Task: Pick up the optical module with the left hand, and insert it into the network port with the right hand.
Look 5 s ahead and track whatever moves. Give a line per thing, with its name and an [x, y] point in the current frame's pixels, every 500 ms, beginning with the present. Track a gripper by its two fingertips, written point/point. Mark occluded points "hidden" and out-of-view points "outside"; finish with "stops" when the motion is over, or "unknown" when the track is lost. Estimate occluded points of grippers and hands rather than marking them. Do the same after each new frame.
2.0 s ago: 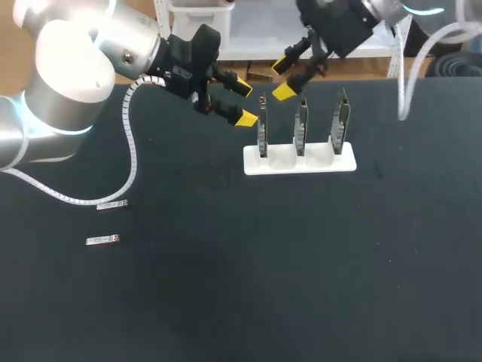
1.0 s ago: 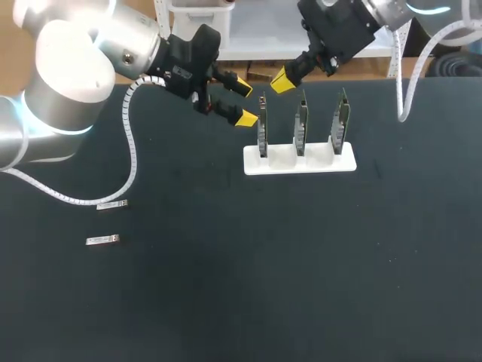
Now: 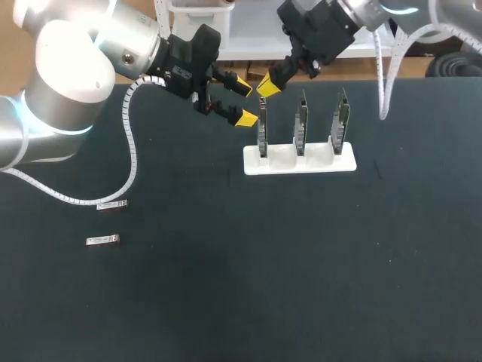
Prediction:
robot's right gripper: [261, 92]/[261, 92] [258, 93]/[258, 93] [258, 94]/[258, 94] [259, 97]/[259, 97] [259, 98]/[259, 98] [258, 96]/[258, 96] [268, 78]/[268, 78] [299, 79]/[299, 79] [297, 81]/[296, 81] [274, 87]/[274, 87] [264, 92]/[264, 92]

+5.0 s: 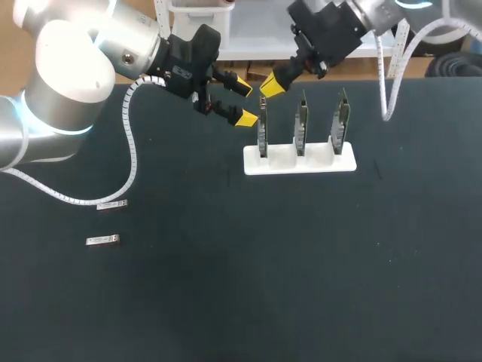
robot's right gripper: [264, 92]/[264, 92] [257, 92]/[257, 92] [258, 92]/[258, 91] [258, 94]/[257, 94] [258, 96]/[258, 95] [259, 88]/[259, 88] [280, 75]/[280, 75] [312, 85]/[312, 85] [325, 94]/[325, 94] [322, 97]/[322, 97] [320, 96]/[319, 96]

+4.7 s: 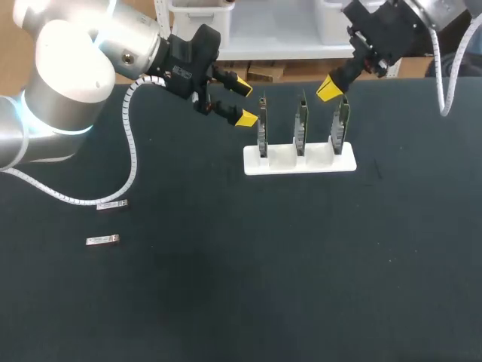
robot's left gripper: [249, 93]/[253, 120] [249, 93]/[253, 120] [249, 93]/[253, 120] [249, 93]/[253, 120] [234, 71]/[238, 102] [166, 96]/[168, 133] [138, 107]/[141, 147] [137, 113]/[139, 155] [105, 155]/[111, 196] [107, 173]/[113, 211] [107, 185]/[112, 221]
robot's right gripper: [321, 96]/[321, 96] [320, 95]/[320, 95] [322, 94]/[321, 93] [325, 102]/[318, 85] stops

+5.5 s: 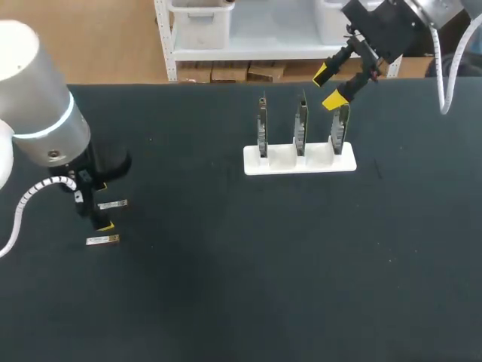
silver optical module: [112, 204] [112, 204] [112, 204] [112, 204] [112, 204] [112, 204] [113, 199] [116, 172] [119, 144] [126, 121] [148, 112]
robot's left gripper: [103, 189]/[108, 225] [104, 186]/[111, 221] [100, 190]/[107, 224] [104, 192]/[111, 226] [100, 190]/[108, 223] [100, 193]/[108, 226] [103, 200]/[107, 218] [107, 206]/[108, 210] [122, 149]/[123, 153] [112, 130]/[112, 134] [132, 123]/[132, 128]

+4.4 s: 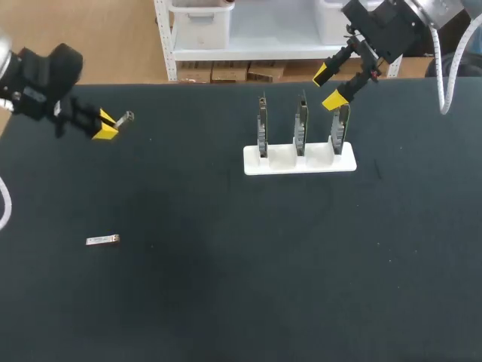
silver optical module: [122, 122] [144, 114] [177, 91] [197, 73] [218, 62] [260, 54] [284, 54] [290, 49] [310, 40] [310, 51] [310, 62]
robot's left gripper: [113, 128]/[113, 133] [120, 129]/[120, 133] [182, 93]/[181, 98] [188, 84]/[187, 89] [217, 59]/[218, 65] [252, 64]/[253, 68] [279, 62]/[279, 67] [279, 59]/[279, 64] [307, 46]/[308, 50] [298, 62]/[299, 66] [305, 71]/[306, 75]

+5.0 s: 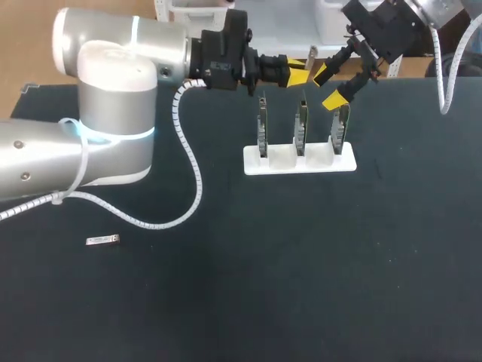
silver optical module: [310, 62] [310, 66] [311, 71] [312, 75] [312, 76] [312, 77] [311, 79] stops
robot's left gripper: [305, 71]/[306, 75] [307, 74]/[308, 77] [305, 80]/[306, 83] [308, 83]/[309, 87] [307, 85]/[308, 88] [307, 86]/[308, 89] [306, 89]/[307, 92] stops
robot's right gripper: [326, 105]/[317, 83] [326, 105]/[317, 83] [326, 105]/[317, 83] [326, 105]/[317, 83] [326, 105]/[317, 83] [326, 105]/[317, 83] [326, 105]/[317, 83] [326, 105]/[317, 83] [326, 105]/[317, 83] [332, 95]/[324, 72] [327, 86]/[319, 61]

